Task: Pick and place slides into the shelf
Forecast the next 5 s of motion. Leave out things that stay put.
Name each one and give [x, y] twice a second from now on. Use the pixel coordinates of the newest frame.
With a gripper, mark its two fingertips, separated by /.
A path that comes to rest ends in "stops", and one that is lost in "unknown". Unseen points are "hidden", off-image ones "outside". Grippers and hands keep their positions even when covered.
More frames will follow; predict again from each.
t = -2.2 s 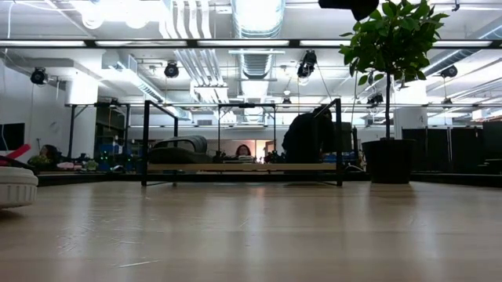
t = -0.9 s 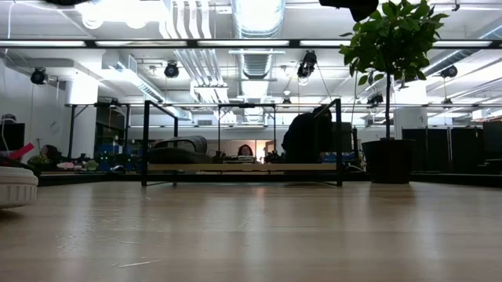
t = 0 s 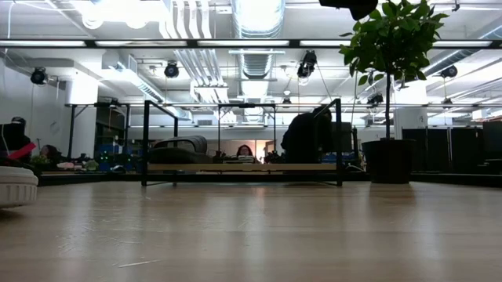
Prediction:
black slide sandal: [9, 166] [9, 166] [9, 166] [9, 166] [9, 166] [13, 156] [23, 129] [33, 103] [118, 51] [200, 10] [214, 8]
white slide sandal: [8, 186] [8, 186] [8, 186] [8, 186] [8, 186] [16, 185] [35, 182] [55, 179] stops
robot's right gripper: outside/[320, 3] outside/[319, 1] outside outside/[319, 0] outside/[319, 1] outside/[319, 1] outside/[319, 1] outside outside outside outside

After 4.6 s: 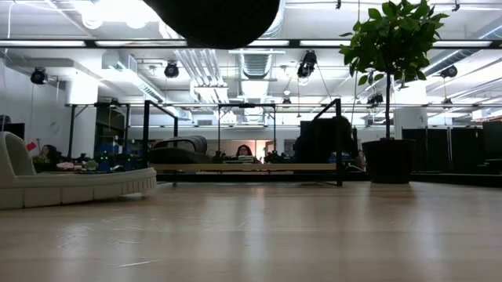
black slide sandal: [210, 8] [215, 8] [224, 6] [234, 5] [245, 4] [249, 3] [242, 6] [229, 13] [240, 16] [246, 20] [246, 23]
robot's right gripper: outside outside outside outside outside outside outside [261, 3]/[258, 4] [277, 39]/[278, 37] [295, 38]/[296, 35] [293, 38]/[294, 36]

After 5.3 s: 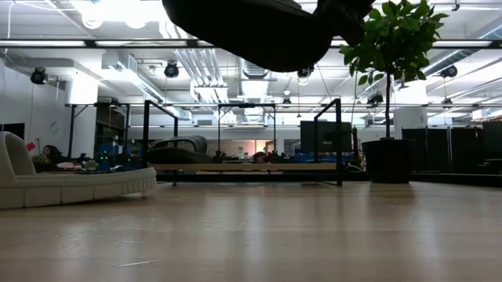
black slide sandal: [248, 25] [247, 25] [246, 24] [247, 20] [243, 9] [255, 2] hidden hidden hidden hidden [237, 1]
robot's left gripper: outside outside outside/[184, 11] [188, 6]/[186, 9] [188, 1]/[187, 4] outside outside outside outside outside outside
robot's right gripper: [298, 41]/[299, 38] [298, 40]/[299, 38] [299, 39]/[299, 37] [299, 38]/[300, 35] outside outside outside outside outside outside outside

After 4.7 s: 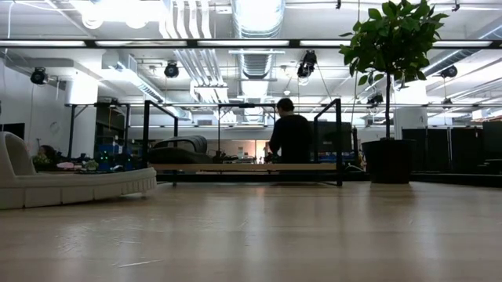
black slide sandal: hidden [237, 1] [241, 2] [247, 2] [248, 2] [251, 3] [252, 3] [251, 3] [249, 2] [253, 2] [267, 3]
robot's left gripper: outside outside outside outside outside outside outside outside outside outside [232, 12]/[235, 15]

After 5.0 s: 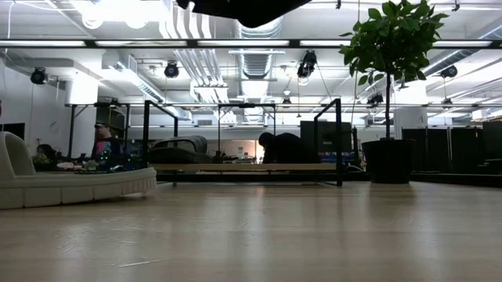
black slide sandal: [267, 3] [298, 12] [284, 30] [263, 49] [253, 77] [240, 105] [234, 118] [231, 126] [231, 135] [229, 143] [226, 144]
robot's left gripper: [232, 12]/[235, 15] [203, 3]/outside [185, 6]/outside outside outside outside stops
robot's right gripper: outside outside [299, 4]/[299, 2] [268, 34]/[269, 31] [253, 68]/[254, 66] [240, 97]/[241, 95] [232, 115]/[233, 112] [231, 119]/[231, 116] [229, 131]/[229, 129] [227, 145]/[227, 143] [225, 142]/[225, 140]

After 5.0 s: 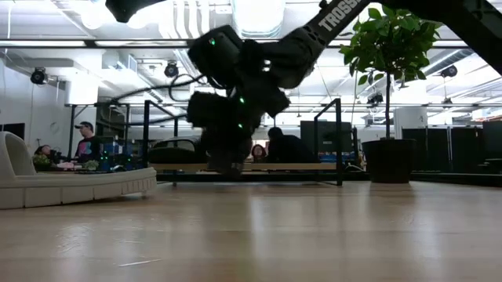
black slide sandal: [226, 144] [224, 146] [221, 148] [216, 149] stops
robot's right gripper: [225, 142]/[225, 140] [226, 144]/[226, 142] [219, 151]/[220, 149] [211, 157]/[213, 150] [206, 164]/[209, 154] [204, 170]/[209, 155] [202, 163]/[208, 149] [195, 155]/[202, 143] [185, 143]/[193, 131] [205, 98]/[210, 91] [221, 86]/[221, 86]

